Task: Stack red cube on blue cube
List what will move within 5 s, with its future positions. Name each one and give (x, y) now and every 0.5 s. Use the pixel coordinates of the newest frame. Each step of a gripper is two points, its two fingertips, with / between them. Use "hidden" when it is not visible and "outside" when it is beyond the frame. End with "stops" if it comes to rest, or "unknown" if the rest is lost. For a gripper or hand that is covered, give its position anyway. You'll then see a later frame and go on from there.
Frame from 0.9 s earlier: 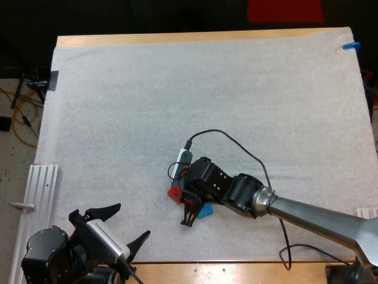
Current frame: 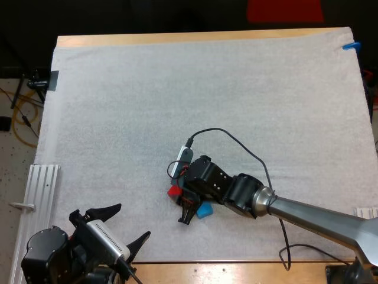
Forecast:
red cube: (177, 192) (177, 190) (178, 189) (189, 190) (203, 192) (202, 197) (201, 201) stops
robot's left gripper: (119, 210)/(146, 233) (119, 210)/(146, 233) (119, 210)/(146, 233) (119, 210)/(146, 233) (119, 210)/(146, 233) (119, 210)/(146, 233) (119, 210)/(146, 233) (119, 210)/(146, 233) (119, 210)/(146, 233) (103, 168)/(136, 182) (87, 146)/(123, 153)
robot's right gripper: (174, 194)/(176, 174) (164, 193)/(171, 169) (175, 194)/(179, 180) (174, 181)/(179, 165) (198, 198)/(204, 183) (195, 204)/(200, 189) (196, 207)/(201, 192) (195, 213)/(203, 189) (196, 183)/(209, 156) (277, 105)/(304, 89) (352, 121)/outside

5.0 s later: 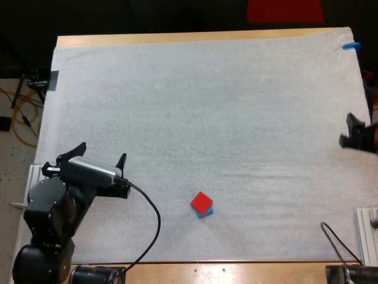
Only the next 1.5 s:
robot's left gripper: (87, 146)/(123, 153) (65, 194)/(106, 205) (71, 208)/(109, 218) (88, 197)/(122, 205)
robot's right gripper: (352, 121)/outside (354, 181)/outside (343, 201)/outside (334, 201)/(370, 190)

